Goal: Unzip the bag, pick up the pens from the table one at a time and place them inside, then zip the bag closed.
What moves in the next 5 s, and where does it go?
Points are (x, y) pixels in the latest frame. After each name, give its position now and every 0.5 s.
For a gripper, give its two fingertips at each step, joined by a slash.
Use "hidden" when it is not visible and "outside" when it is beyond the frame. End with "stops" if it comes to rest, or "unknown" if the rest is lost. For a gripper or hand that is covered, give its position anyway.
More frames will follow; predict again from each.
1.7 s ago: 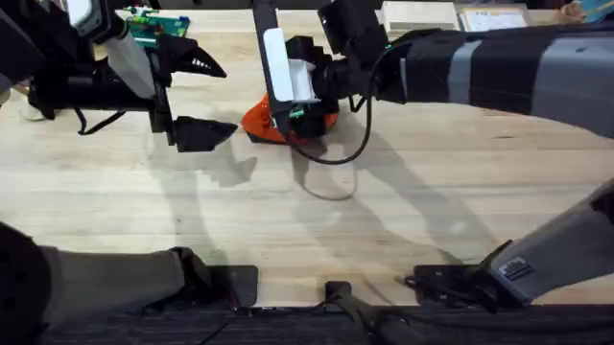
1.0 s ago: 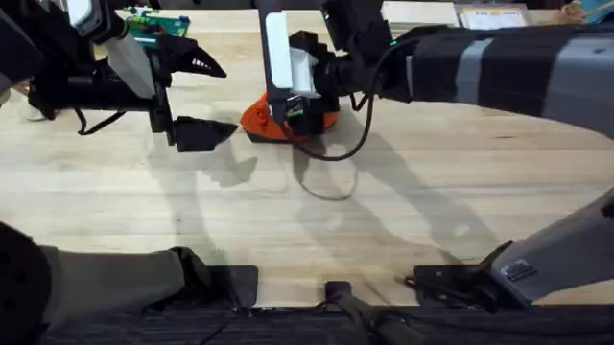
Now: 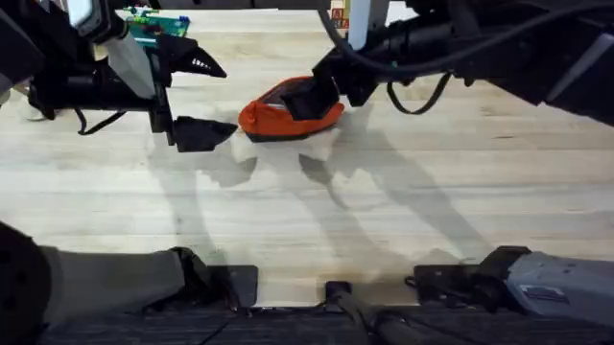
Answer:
robot's left gripper: (225, 75)/(238, 122) (222, 76)/(236, 122) (193, 92)/(210, 132) (209, 113)/(218, 149) stops
robot's right gripper: (284, 96)/(319, 65) (289, 106)/(326, 82) (289, 106)/(326, 83) (278, 91)/(320, 80) (240, 95)/(294, 87) (229, 103)/(285, 96) (227, 111)/(279, 113) (214, 106)/(264, 110) (215, 103)/(263, 107) (234, 107)/(252, 109) (246, 109)/(246, 109)

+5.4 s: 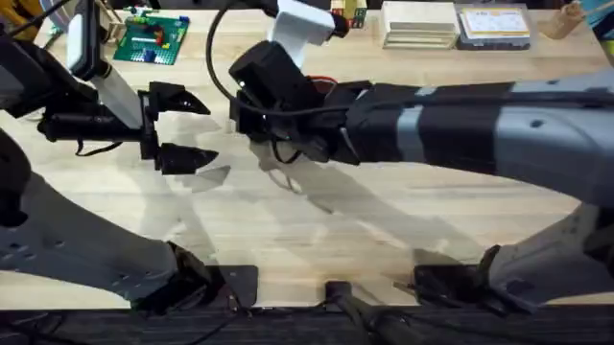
robot's left gripper: (209, 112)/(218, 149) (209, 109)/(219, 145) (240, 93)/(248, 132) (256, 93)/(262, 123) (259, 107)/(259, 107) (260, 106)/(260, 106) (263, 106)/(263, 106) (261, 106)/(261, 106) (261, 106)/(261, 106) (261, 106)/(261, 106) (257, 89)/(265, 122)
robot's right gripper: (245, 107)/(245, 107) (243, 93)/(243, 93) (243, 94)/(243, 94) (243, 94)/(243, 94) (266, 86)/(266, 86) (338, 69)/(338, 69) (362, 72)/(362, 72) (396, 90)/(396, 90) (398, 85)/(398, 85) (392, 56)/(436, 66) (402, 46)/(450, 53)

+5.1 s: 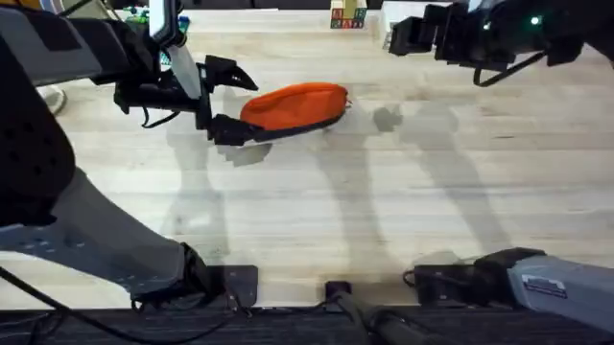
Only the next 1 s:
robot's left gripper: (257, 88)/(265, 124) (257, 95)/(265, 129) (239, 57)/(245, 93)
robot's right gripper: (402, 49)/(451, 56) (407, 46)/(458, 51) (422, 29)/(478, 32)

